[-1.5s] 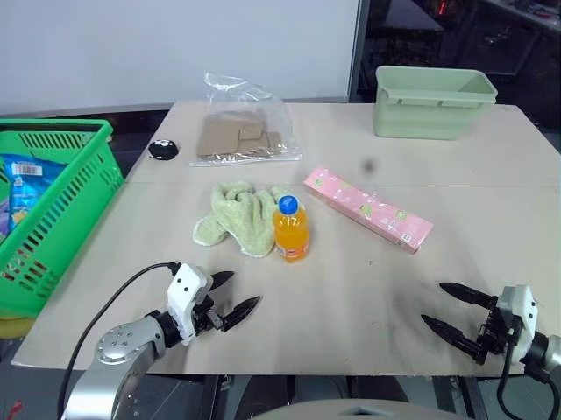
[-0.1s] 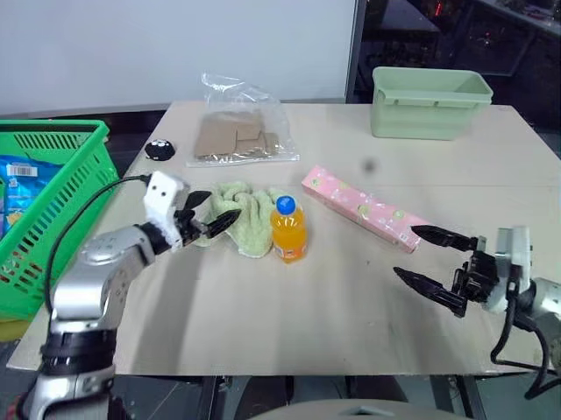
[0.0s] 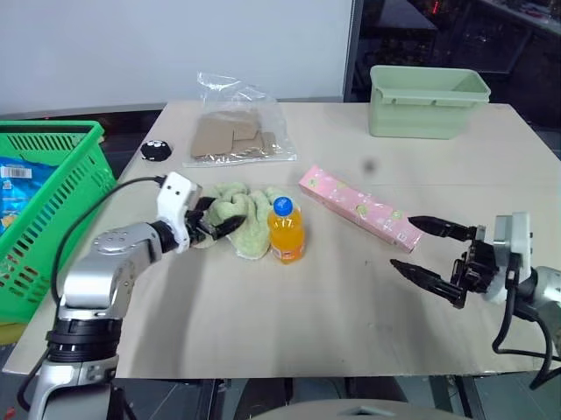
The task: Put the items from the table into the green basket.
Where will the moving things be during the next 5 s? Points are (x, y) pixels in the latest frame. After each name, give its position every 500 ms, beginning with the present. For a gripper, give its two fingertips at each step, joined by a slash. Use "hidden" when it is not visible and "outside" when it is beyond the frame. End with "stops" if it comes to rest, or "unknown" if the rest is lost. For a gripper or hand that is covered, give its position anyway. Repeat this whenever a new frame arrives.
light green towel: (236, 220) (270, 168) (304, 116) (366, 90) (447, 148) (452, 229) (462, 314) (430, 368) (437, 396) (440, 399) (443, 403)
orange soda bottle: (286, 232) (284, 233) (282, 233) (275, 234) (202, 266) (159, 291) (195, 269) (221, 260) (233, 271) (231, 275) (239, 269)
long pink box: (363, 209) (360, 209) (358, 210) (351, 209) (265, 215) (216, 226) (255, 215) (291, 211) (356, 212) (367, 213) (374, 213)
left gripper: (218, 198)/(246, 216) (252, 145)/(278, 159) (287, 92)/(309, 102) (342, 52)/(363, 60) (433, 99)/(446, 111) (456, 96)/(473, 116) (394, 76)/(411, 91) (282, 56)/(299, 68) (230, 57)/(254, 69) (251, 128)/(268, 143) (326, 178)/(330, 199)
right gripper: (408, 219)/(389, 260) (436, 205)/(413, 242) (465, 192)/(437, 225) (507, 190)/(472, 216) (545, 226)/(520, 251) (559, 236)/(539, 260) (540, 213)/(504, 240) (487, 200)/(454, 227) (454, 195)/(428, 225) (444, 204)/(418, 233) (439, 208)/(414, 235)

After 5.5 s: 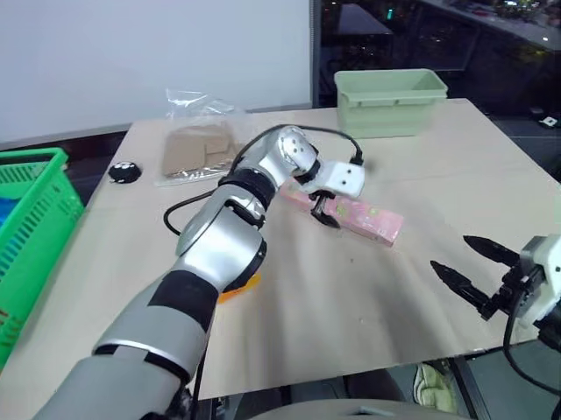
light green towel: (434, 389) (420, 368) (417, 365) (418, 368) (421, 374) (425, 380) stops
orange soda bottle: (216, 283) hidden (133, 335) (150, 324) (176, 306) (186, 300) (189, 297) (194, 295) stops
long pink box: (340, 211) (282, 208) (275, 209) (279, 211) (291, 210) (301, 209) (306, 209) (313, 220) (314, 222) (316, 222) (323, 160)
left gripper: (337, 192)/(340, 228) (337, 197)/(343, 228) (346, 193)/(353, 219) (332, 181)/(339, 205) (305, 171)/(307, 193) (307, 178)/(302, 204) (307, 178)/(305, 206) (303, 186)/(304, 218) (296, 194)/(295, 231) (295, 202)/(295, 225) (296, 149)/(299, 171)
right gripper: (463, 237)/(430, 261) (473, 247)/(437, 268) (475, 237)/(438, 259) (467, 232)/(433, 255) (457, 226)/(424, 251) (447, 219)/(416, 246) (441, 220)/(412, 248) (434, 222)/(405, 248) (433, 223)/(405, 249) (437, 230)/(408, 256) (438, 205)/(411, 234)

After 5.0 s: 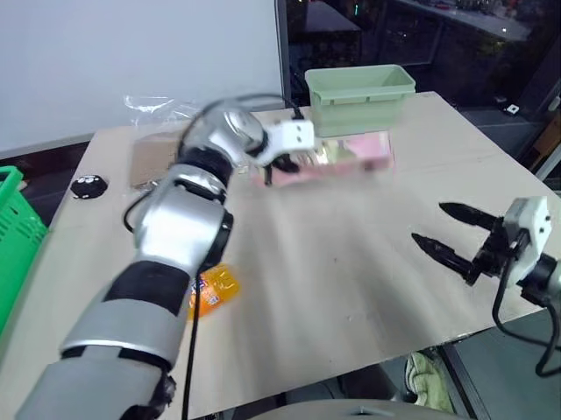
light green towel: (427, 383) (434, 393) (438, 404) (437, 407) (437, 405) (433, 396) (433, 396) (434, 396) (437, 401) (434, 397) hidden
orange soda bottle: (195, 294) (215, 282) (244, 263) (248, 259) (245, 261) (217, 275) (217, 275) (220, 274) (243, 245) (82, 123) (7, 186)
long pink box: (323, 160) (181, 86) (84, 133) (37, 213) hidden hidden hidden hidden hidden hidden hidden
left gripper: (296, 149)/(299, 171) (161, 86)/(168, 108) (70, 119)/(82, 141) (25, 149)/(42, 172) (140, 135)/(164, 163) (216, 219)/(216, 253) (212, 244)/(213, 284) (212, 268)/(215, 310) (235, 241)/(246, 267) (75, 130)/(98, 154) (2, 182)/(26, 206)
right gripper: (438, 205)/(411, 234) (385, 162)/(368, 199) (358, 161)/(347, 200) (352, 165)/(342, 204) (389, 193)/(377, 231) (404, 207)/(387, 244) (396, 220)/(385, 263) (388, 231)/(381, 278) (386, 225)/(378, 273) (363, 171)/(359, 224) (352, 165)/(344, 207)

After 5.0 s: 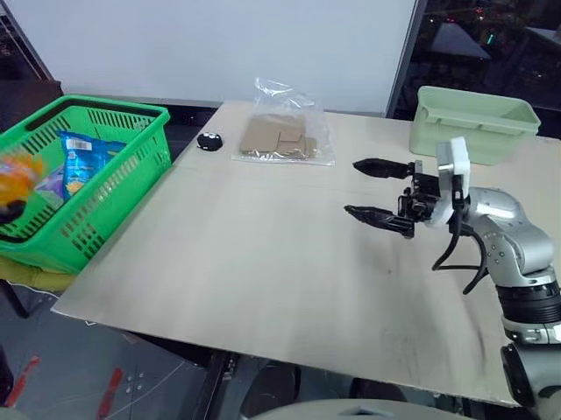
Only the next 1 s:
orange soda bottle: (7, 186) (63, 236) (48, 254)
left gripper: (2, 182)/(26, 206) (35, 157)/(58, 182) (202, 200)/(233, 220)
right gripper: (352, 165)/(344, 207) (357, 171)/(347, 213) (414, 213)/(394, 242)

